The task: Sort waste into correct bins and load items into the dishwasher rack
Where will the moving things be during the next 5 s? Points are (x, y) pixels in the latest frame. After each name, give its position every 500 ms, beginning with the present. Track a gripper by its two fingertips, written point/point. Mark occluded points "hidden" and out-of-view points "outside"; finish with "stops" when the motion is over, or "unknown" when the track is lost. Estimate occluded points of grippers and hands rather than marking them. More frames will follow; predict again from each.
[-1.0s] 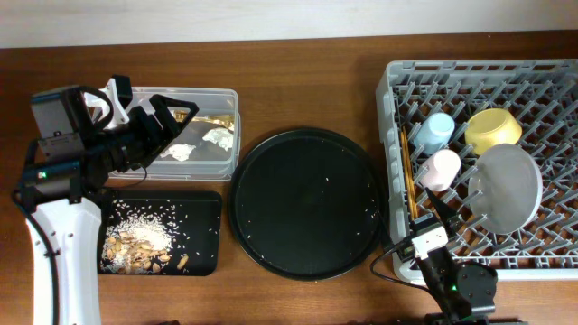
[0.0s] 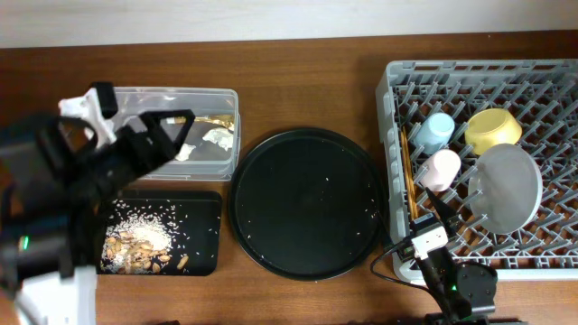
robot's left gripper: (163, 133)/(191, 116) (175, 195)/(209, 185) (181, 198)/(215, 197) (180, 214)/(213, 209) (168, 208)/(211, 208) (157, 207)/(203, 205) stops
robot's right gripper: (379, 211)/(424, 190) (379, 211)/(424, 190) (379, 211)/(424, 190) (379, 211)/(424, 190) (379, 211)/(424, 190) (379, 211)/(424, 190) (379, 211)/(424, 190) (379, 211)/(424, 190) (382, 209)/(428, 190) (406, 200)/(456, 192) (418, 194)/(466, 197)

